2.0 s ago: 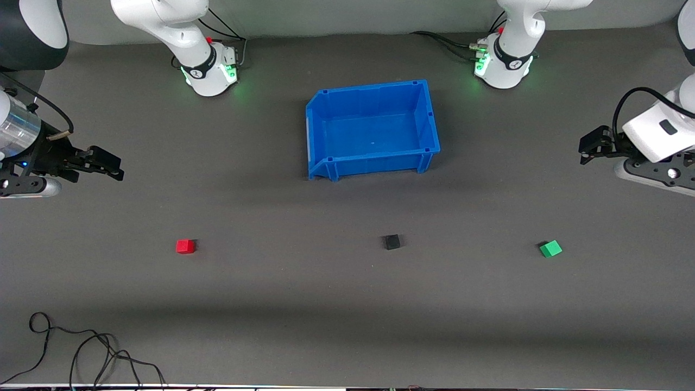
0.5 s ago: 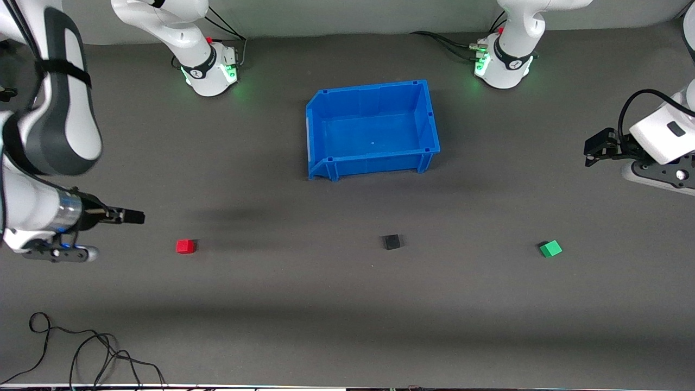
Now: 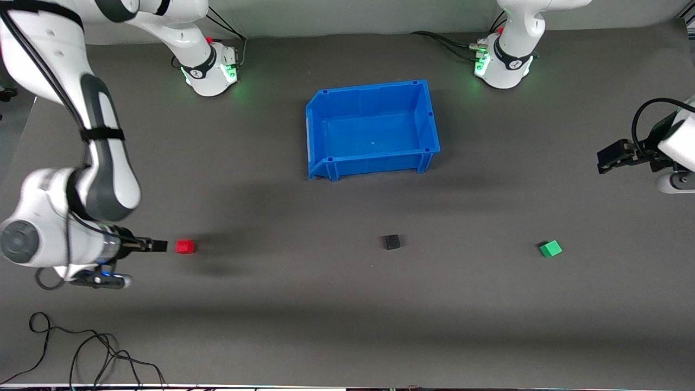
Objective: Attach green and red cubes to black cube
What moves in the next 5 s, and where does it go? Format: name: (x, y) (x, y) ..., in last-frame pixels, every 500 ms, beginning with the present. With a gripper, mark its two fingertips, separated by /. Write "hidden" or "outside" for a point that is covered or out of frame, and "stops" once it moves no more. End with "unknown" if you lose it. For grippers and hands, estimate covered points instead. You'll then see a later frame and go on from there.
red cube: (186, 247) (186, 247) (186, 247) (189, 247) (192, 248) (214, 246) (241, 241) (272, 235) (320, 234) (350, 245) (359, 245)
green cube: (551, 249) (551, 249) (551, 249) (551, 249) (551, 249) (551, 249) (551, 249) (546, 248) (527, 251) (490, 249) (461, 247)
robot's left gripper: (601, 170)/(649, 168) (620, 184)/(650, 158) (628, 211)/(629, 172) (628, 255)/(609, 220) (602, 264)/(581, 234) (572, 260)/(555, 232) (563, 256)/(548, 230) (555, 249)/(549, 238) (539, 257)/(534, 246) (486, 252)/(484, 240) (442, 249)/(441, 238)
robot's right gripper: (134, 243)/(166, 246) (162, 249)/(186, 252) (175, 252)/(194, 253) (181, 252)/(193, 253) (187, 254)/(196, 259) (204, 248)/(211, 257) (236, 239)/(243, 249) (261, 234)/(266, 245) (322, 226)/(324, 239) (358, 238)/(357, 250) (365, 239)/(364, 251)

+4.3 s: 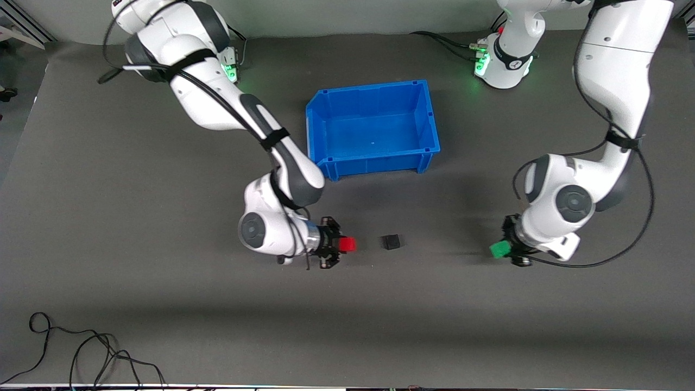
red cube: (346, 244) (356, 245) (365, 245) (375, 245) (377, 245) stops
green cube: (501, 250) (471, 248) (441, 246) (412, 245) (406, 241) stops
robot's left gripper: (507, 255)/(504, 243) (454, 246)/(453, 235) (428, 255)/(427, 244) (416, 252)/(416, 240) (413, 249)/(413, 238) (411, 251)/(413, 226) (432, 265)/(432, 235) (500, 295)/(496, 260) (550, 285)/(554, 250) (599, 263)/(615, 231) (680, 208)/outside
robot's right gripper: (344, 239)/(344, 251) (365, 238)/(365, 250) (368, 237)/(368, 248) (372, 241)/(372, 253) (373, 242)/(373, 253) (374, 241)/(374, 253) (373, 233)/(373, 260) (349, 236)/(353, 266) (279, 228)/(295, 256) (216, 207)/(243, 229) (178, 181)/(210, 197)

